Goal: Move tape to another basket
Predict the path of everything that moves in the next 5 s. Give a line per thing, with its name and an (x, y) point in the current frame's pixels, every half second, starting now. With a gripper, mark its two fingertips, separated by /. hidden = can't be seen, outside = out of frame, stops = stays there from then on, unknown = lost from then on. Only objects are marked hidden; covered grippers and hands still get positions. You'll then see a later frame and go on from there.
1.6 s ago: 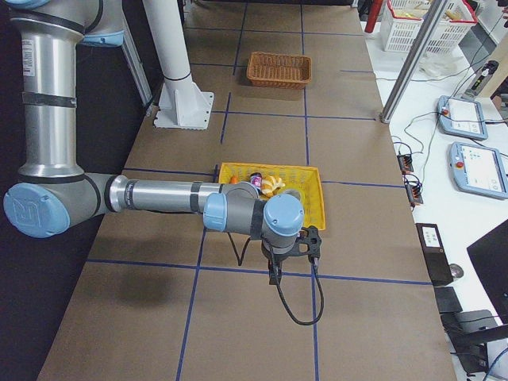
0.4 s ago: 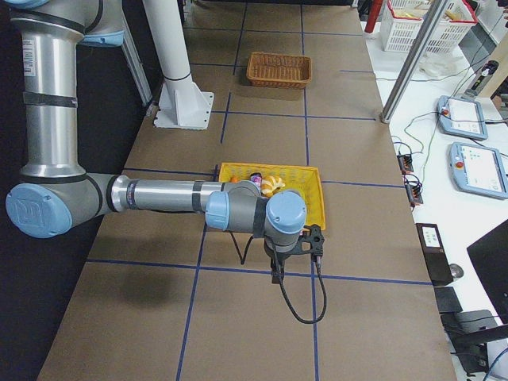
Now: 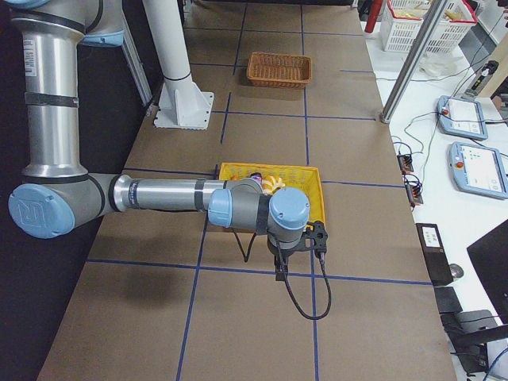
yellow tape roll: hidden hidden hidden hidden (289, 202) (289, 202) (289, 202) (289, 201) (292, 200) (297, 192) (306, 172)
robot's right gripper: (279, 244)/(280, 273) (291, 235)/(294, 264) (305, 222)/(312, 250) (314, 191)/(321, 214) (308, 181)/(313, 201) (298, 189)/(304, 208) (294, 196)/(299, 215) (293, 199)/(298, 217) (295, 207)/(296, 212) (301, 198)/(302, 203) (309, 179)/(309, 184)

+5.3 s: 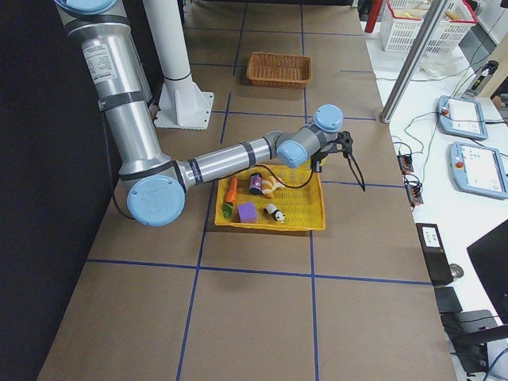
yellow tape roll: (312, 158) (309, 130) (304, 106) (292, 89) (281, 72) (269, 60) (255, 56) (243, 52) (239, 52) (236, 52) (235, 52)
robot's left gripper: outside/(294, 1) (300, 18)/(301, 23) (294, 41)/(297, 43) (289, 42)/(295, 38) (281, 40)/(287, 30) (268, 42)/(275, 28) (253, 43)/(260, 26) (246, 43)/(253, 24) (243, 46)/(251, 27) (240, 48)/(248, 30) (238, 50)/(247, 31)
robot's right gripper: (312, 162)/(313, 167) (307, 139)/(307, 144) (302, 120)/(301, 124) (294, 103)/(293, 108) (281, 84)/(280, 89) (269, 68)/(268, 73) (256, 62)/(256, 67) (242, 62)/(242, 66) (237, 62)/(237, 66) stops

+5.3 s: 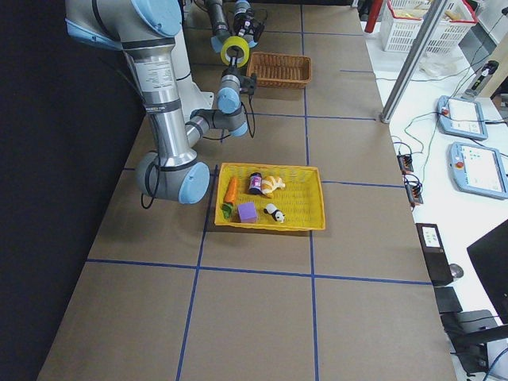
yellow tape roll: (235, 52) (235, 52) (235, 51) (235, 50) (236, 49) (247, 47) (261, 44) (269, 43) (276, 44) (276, 51) (276, 59)
robot's left gripper: (238, 50)/(246, 31) (237, 50)/(246, 32) (240, 46)/(242, 40) (240, 44)/(242, 40) (240, 43)/(242, 39) (250, 40)/(252, 35) (266, 42)/(268, 38) (277, 41)/(279, 39) (280, 46)/(281, 45) (282, 51)/(283, 51) (280, 62)/(280, 63)
robot's right gripper: (235, 61)/(234, 65) (235, 61)/(234, 65) (234, 61)/(233, 66) (235, 56)/(232, 73) (235, 55)/(232, 74) (238, 55)/(235, 74) (256, 64)/(254, 85) (279, 91)/(278, 112) (293, 119)/(295, 139) (307, 142)/(313, 160) (310, 160)/(320, 180)

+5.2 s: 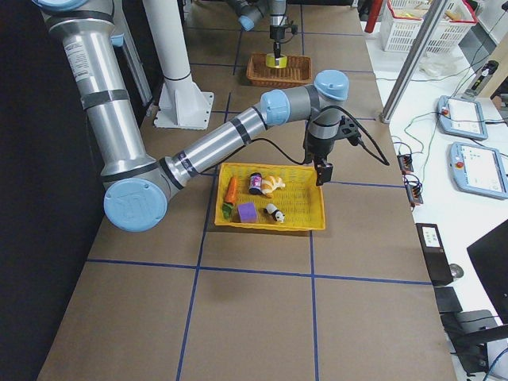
yellow tape roll: (276, 61) (274, 65) (272, 68) stops
robot's left gripper: (277, 66)/(277, 67) (271, 67)/(270, 69) (273, 71)/(273, 74) (286, 52)/(284, 61) (296, 28)/(293, 37) (293, 16)/(290, 24) (292, 9)/(289, 17) outside/(290, 2) outside/(281, 5) outside/(283, 2) outside
robot's right gripper: (309, 165)/(319, 185) (306, 171)/(317, 192) (305, 175)/(315, 196) (301, 180)/(311, 202) (290, 199)/(299, 224) (283, 209)/(291, 235) (278, 217)/(285, 244) (270, 239)/(275, 267) (271, 248)/(275, 277) (269, 253)/(270, 283) (279, 249)/(279, 279)

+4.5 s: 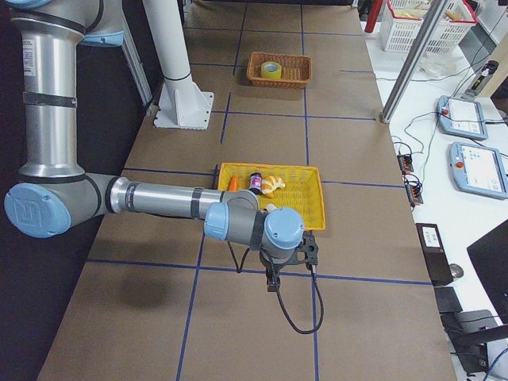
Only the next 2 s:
robot's right gripper: (269, 253)/(271, 283) (278, 249)/(278, 279) (284, 245)/(284, 275) stops

